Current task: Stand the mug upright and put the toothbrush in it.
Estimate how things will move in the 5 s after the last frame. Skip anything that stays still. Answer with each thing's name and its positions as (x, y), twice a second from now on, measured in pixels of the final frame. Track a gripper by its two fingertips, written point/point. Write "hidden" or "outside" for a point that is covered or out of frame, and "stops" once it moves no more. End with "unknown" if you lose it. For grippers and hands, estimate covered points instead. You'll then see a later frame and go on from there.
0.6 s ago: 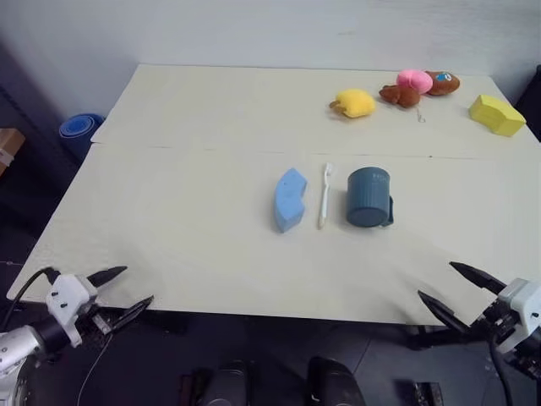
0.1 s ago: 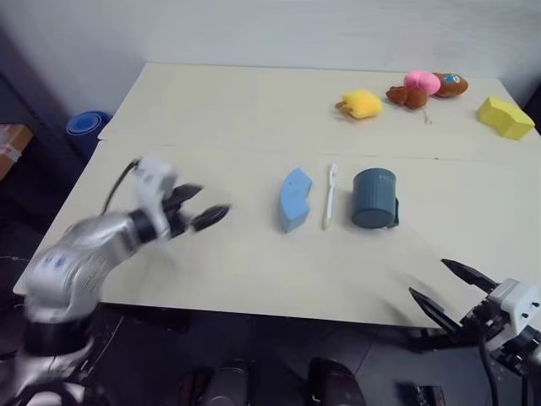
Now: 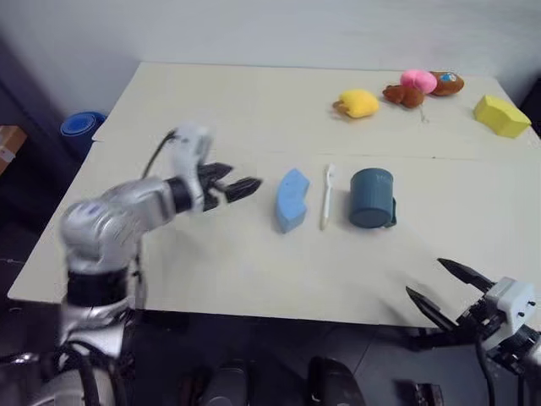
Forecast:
blue foam block: (292, 200) (303, 196) (290, 192) (178, 189) (132, 193) (134, 191) (126, 194) (120, 197) stops
dark teal mug: (372, 198) (374, 198) (375, 198) (370, 196) (367, 196) (364, 195) (358, 193) (342, 187) (326, 181) (307, 185) (276, 233)
white toothbrush: (327, 197) (329, 197) (330, 196) (325, 195) (322, 195) (320, 194) (314, 193) hidden hidden hidden (306, 192)
left gripper: (233, 167)/(262, 180) (277, 179)/(294, 189) (287, 188)/(296, 196) (166, 191)/(177, 195) (108, 210)/(118, 207) (149, 203)/(170, 244) (202, 229)/(216, 272) (203, 226)/(220, 267) (204, 223)/(223, 262) (202, 221)/(222, 257) (188, 220)/(211, 253)
right gripper: (437, 259)/(406, 287) (417, 242)/(383, 275) (398, 228)/(363, 264) (385, 221)/(353, 256) (376, 213)/(348, 249) (449, 188)/(418, 197) (380, 205)/(380, 208) (363, 190)/(362, 196) (348, 176)/(347, 183) (329, 172)/(328, 183) (294, 209)/(292, 230)

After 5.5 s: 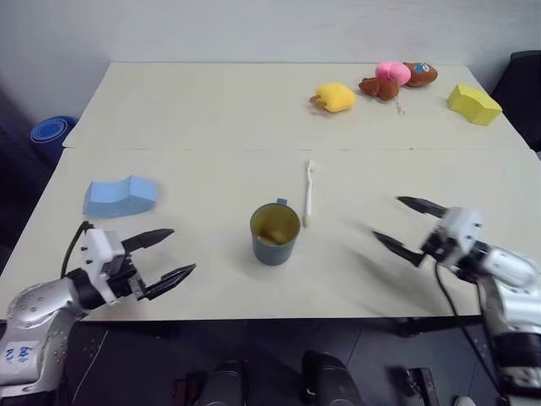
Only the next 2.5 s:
blue foam block: (120, 197) (116, 199) (111, 201) (108, 201) (111, 200) (114, 199)
white toothbrush: (309, 193) (307, 193) (306, 193) (308, 188) (291, 162) (278, 141)
left gripper: (175, 230)/(196, 264) (173, 235)/(194, 268) (185, 233)/(206, 266) (194, 229)/(214, 261) (198, 230)/(216, 263) (201, 231)/(218, 265)
right gripper: (396, 198)/(372, 231) (388, 202)/(368, 226) (338, 193)/(328, 206) (306, 185)/(303, 189) (289, 166)/(286, 172) (276, 150)/(271, 157)

